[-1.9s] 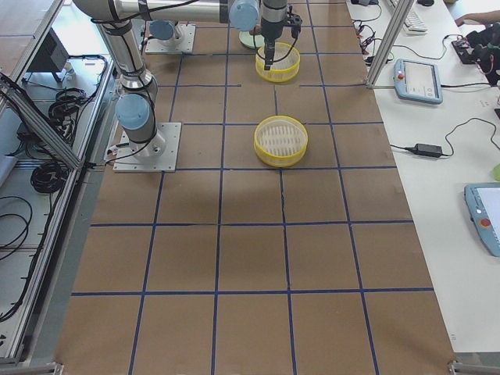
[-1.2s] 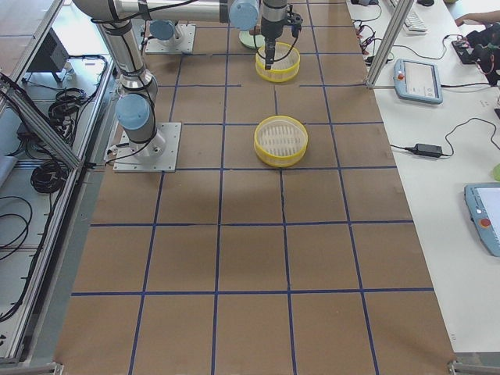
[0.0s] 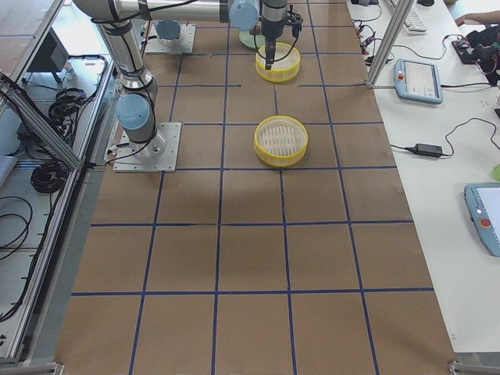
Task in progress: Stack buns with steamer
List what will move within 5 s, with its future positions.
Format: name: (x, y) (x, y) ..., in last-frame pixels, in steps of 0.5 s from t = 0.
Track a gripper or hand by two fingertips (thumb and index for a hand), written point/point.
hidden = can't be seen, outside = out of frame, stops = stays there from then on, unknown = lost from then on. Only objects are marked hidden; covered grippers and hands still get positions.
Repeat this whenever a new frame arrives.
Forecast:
yellow steamer tray: (280, 141) (280, 141) (280, 141) (280, 141) (280, 141) (280, 141) (284, 137) (289, 133) (293, 127) (289, 97) (285, 68)
white bun: hidden hidden hidden hidden hidden (268, 20) (272, 30) (276, 41) (280, 52) hidden hidden
left gripper: outside outside outside outside outside (268, 22)/(268, 18) (272, 31)/(272, 27) (276, 42)/(276, 38) (280, 51)/(280, 47) (273, 41)/(273, 37) (266, 31)/(266, 27)
right gripper: (268, 70)/(268, 66) (270, 71)/(270, 67) (272, 72)/(272, 68) (274, 88)/(274, 84) (275, 117)/(275, 112) (277, 146)/(277, 141) (283, 151)/(283, 146) (291, 149)/(291, 146) (297, 146)/(297, 143) (289, 115)/(289, 112) (281, 85)/(281, 81)

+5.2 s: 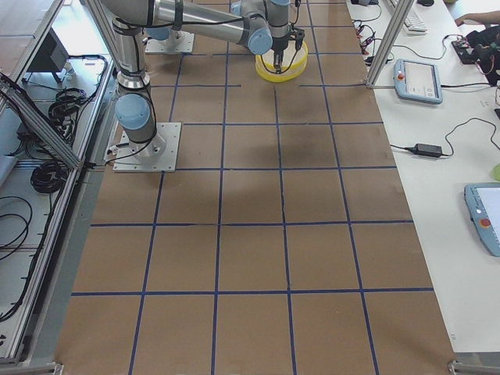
yellow steamer tray: (284, 57) (281, 51) (278, 46) (277, 46) (277, 48) stops
left gripper: (263, 27)/(263, 23) (259, 30)/(259, 26) (254, 32)/(254, 28) (253, 33)/(253, 28) (254, 33)/(254, 28) (255, 26)/(255, 22) (259, 24)/(259, 20) (265, 23)/(265, 20) (271, 24)/(271, 20) (275, 27)/(275, 23) (280, 30)/(280, 26)
right gripper: (278, 73)/(278, 70) (277, 66)/(277, 62) (275, 58)/(275, 55) (276, 58)/(276, 55) (276, 61)/(276, 58) (278, 61)/(278, 58) (278, 63)/(278, 60) (278, 65)/(278, 62) (279, 65)/(279, 62) (281, 62)/(281, 59) (282, 60)/(282, 56)
human hand: (461, 23)/(455, 23) (461, 23)/(455, 23) (461, 23)/(455, 23) (461, 23)/(455, 23) (461, 23)/(455, 23) (461, 23)/(455, 23) (461, 23)/(455, 23) (463, 14)/(455, 17) (464, 4)/(454, 8) (461, 11)/(454, 11) (459, 17)/(453, 13)

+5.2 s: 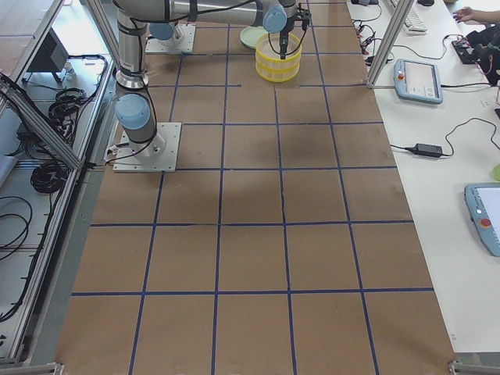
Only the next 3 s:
right gripper: (283, 59)/(283, 55) (274, 59)/(274, 55) (266, 58)/(266, 54) (258, 58)/(258, 54) (261, 57)/(261, 53) stops

